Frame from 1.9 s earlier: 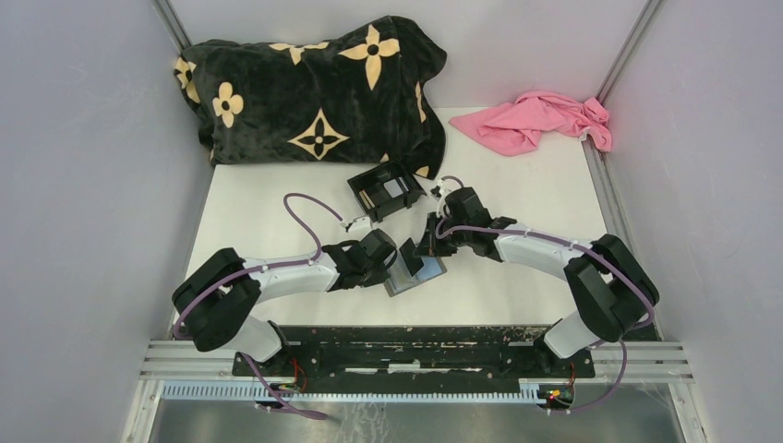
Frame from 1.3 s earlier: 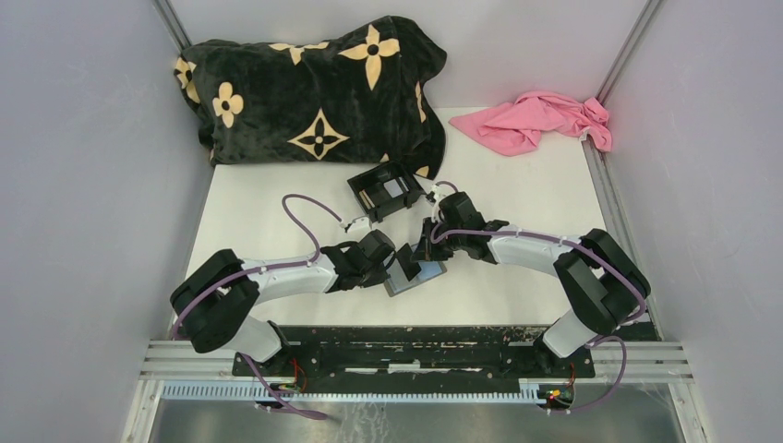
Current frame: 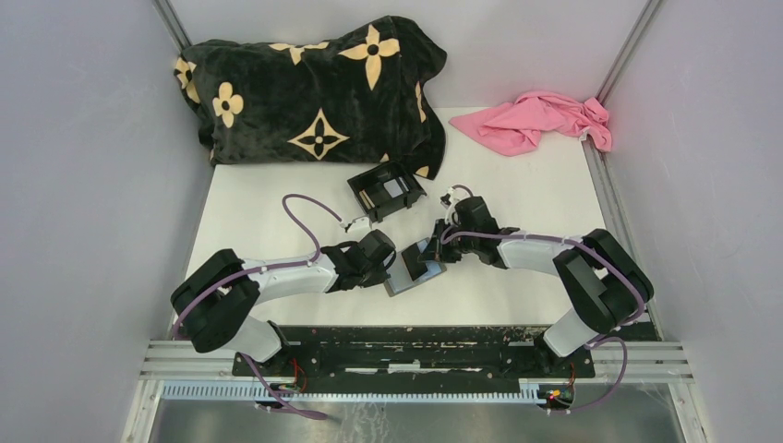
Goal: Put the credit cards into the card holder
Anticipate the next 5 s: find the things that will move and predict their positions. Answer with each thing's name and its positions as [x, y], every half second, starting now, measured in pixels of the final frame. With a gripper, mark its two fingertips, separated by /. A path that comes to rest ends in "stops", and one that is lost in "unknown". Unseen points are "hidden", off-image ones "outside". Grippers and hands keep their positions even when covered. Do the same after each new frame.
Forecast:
black credit card: [414, 262] [415, 264] [413, 266] [410, 267] [406, 269] [407, 270] [406, 270] [401, 273] [395, 275] stops
robot's left gripper: [381, 275]/[381, 275] [381, 275]/[381, 275] [381, 276]/[381, 276] [382, 275]/[382, 275] [383, 273]/[383, 273] [387, 270]/[387, 270] [387, 269]/[387, 269] [382, 272]/[384, 271] [373, 278]/[377, 276] [369, 277]/[375, 276] [360, 283]/[369, 280]
robot's right gripper: [419, 259]/[419, 259] [420, 263]/[420, 263] [418, 266]/[418, 266] [415, 267]/[415, 267] [403, 271]/[407, 271] [412, 274]/[423, 273] [422, 266]/[434, 264] [440, 268]/[452, 264] [433, 270]/[448, 266] [421, 274]/[438, 271] [416, 274]/[433, 272]

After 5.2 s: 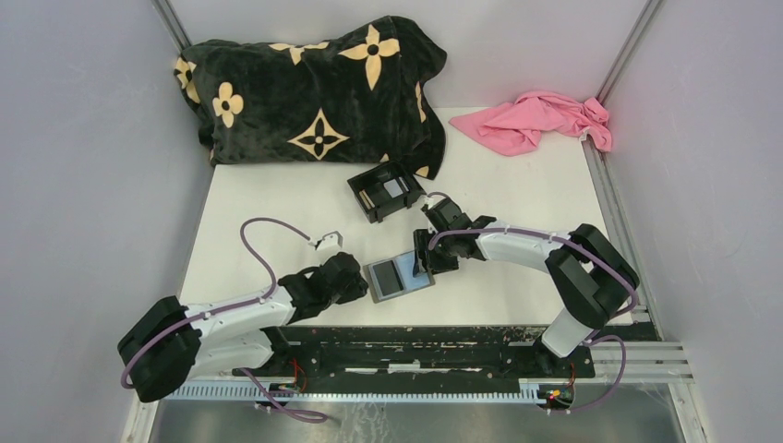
robot's left gripper: [355, 287]/[365, 284] [369, 281]/[376, 278] [369, 282]/[374, 280] [372, 281]/[375, 279] [379, 279]/[381, 278] [384, 279]/[386, 278] [379, 283]/[380, 282] [375, 284]/[379, 283] [377, 285]/[383, 283] [377, 283]/[383, 279] [364, 282]/[372, 278]
robot's right gripper: [415, 274]/[432, 272] [416, 272]/[432, 272] [417, 273]/[431, 273] [419, 273]/[431, 273] [410, 269]/[422, 271] [396, 272]/[408, 272] [394, 280]/[406, 280] stops

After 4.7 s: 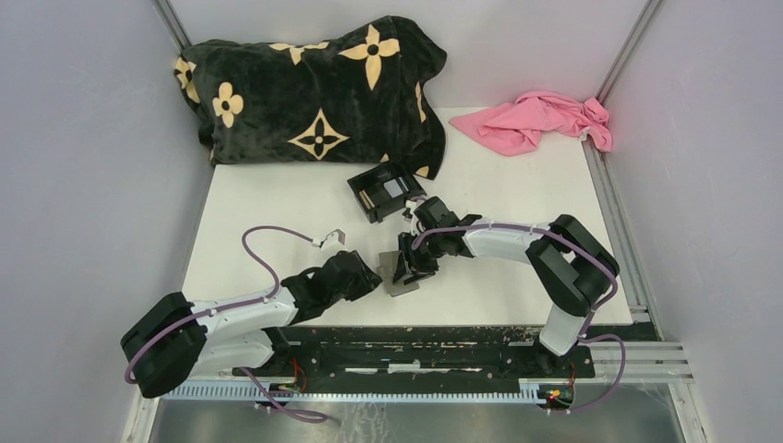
grey card holder: [399, 273] [399, 273] [399, 273] [399, 274] [399, 275] [400, 275] [404, 273] [407, 269] [409, 266] [415, 258] [423, 239]
robot's left gripper: [372, 281]/[379, 278] [362, 280]/[369, 276] [371, 258]/[380, 255] [380, 263]/[389, 260] [378, 272]/[386, 270] [375, 278]/[383, 276] [384, 276]/[392, 274] [388, 274]/[396, 273] [392, 272]/[399, 270] [394, 266]/[402, 264] [369, 252]/[379, 249]
robot's right gripper: [394, 282]/[404, 282] [395, 281]/[405, 281] [396, 282]/[406, 281] [396, 282]/[406, 282] [396, 283]/[406, 282] [396, 283]/[406, 282] [400, 281]/[414, 278] [421, 264]/[436, 263] [411, 271]/[423, 272] [419, 266]/[420, 266] [430, 237]/[432, 236]

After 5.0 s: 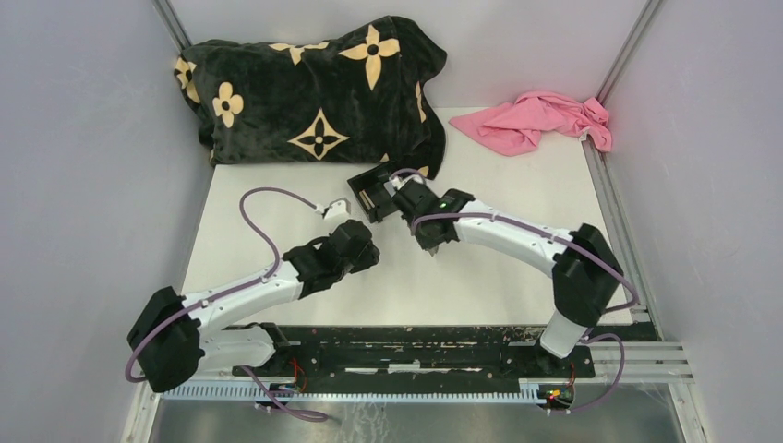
grey card holder: [423, 237] [415, 259] [405, 270] [406, 270] [406, 270] [406, 270] [406, 270] [407, 270] stops
robot's left gripper: [367, 254]/[377, 250] [340, 271]/[348, 266] [337, 273]/[345, 269] [341, 275]/[349, 271] [355, 273]/[363, 269] [375, 275]/[383, 272] [386, 272]/[396, 269] [387, 270]/[398, 267] stops
robot's right gripper: [431, 240]/[433, 239] [422, 262]/[425, 259] [404, 282]/[418, 269] [397, 278]/[415, 263] [413, 254]/[433, 246] [420, 242]/[438, 239] [414, 247]/[431, 246] [418, 252]/[434, 253] [417, 257]/[432, 258] [417, 255]/[431, 257] [423, 247]/[436, 251]

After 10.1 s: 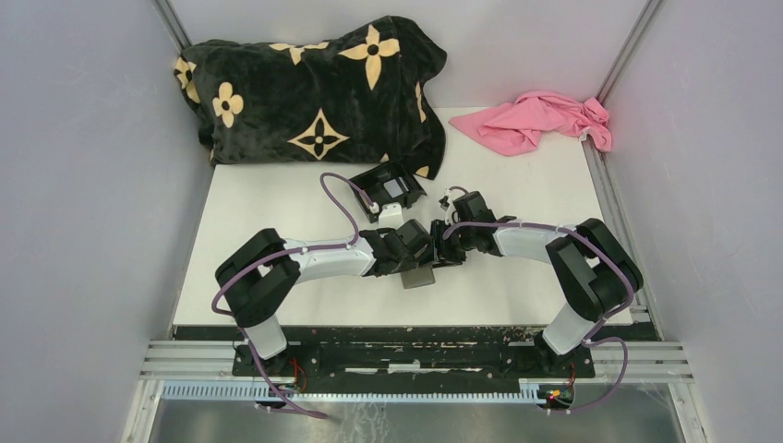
robot's right gripper: [420, 264]/[430, 266] [418, 261]/[430, 265] [418, 258]/[430, 265] [425, 250]/[438, 260] [431, 250]/[444, 259] [427, 254]/[437, 261] stops

